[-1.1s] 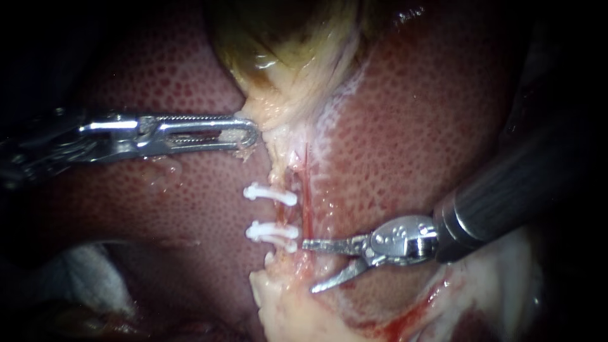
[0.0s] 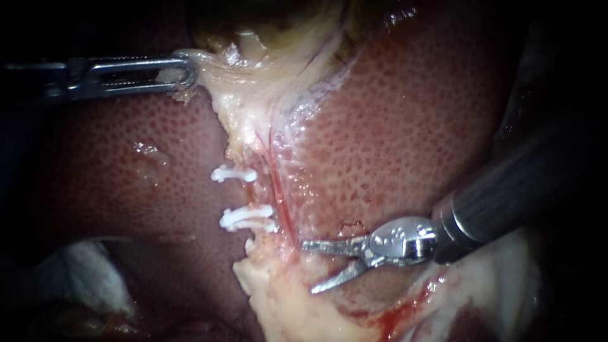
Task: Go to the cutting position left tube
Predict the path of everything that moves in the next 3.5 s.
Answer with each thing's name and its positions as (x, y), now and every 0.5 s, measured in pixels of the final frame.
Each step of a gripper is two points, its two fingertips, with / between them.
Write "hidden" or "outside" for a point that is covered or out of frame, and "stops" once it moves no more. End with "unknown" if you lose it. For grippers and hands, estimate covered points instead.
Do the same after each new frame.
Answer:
left gripper: (196, 67)/(194, 74) (198, 71)/(196, 78) (199, 74)/(197, 81) (199, 77)/(198, 84) (200, 79)/(199, 85) stops
right gripper: (301, 245)/(311, 290) (291, 229)/(299, 275) (275, 192)/(274, 234) (258, 181)/(244, 218) (257, 188)/(237, 219) (255, 197)/(233, 228) (237, 197)/(226, 229) (219, 198)/(219, 231)

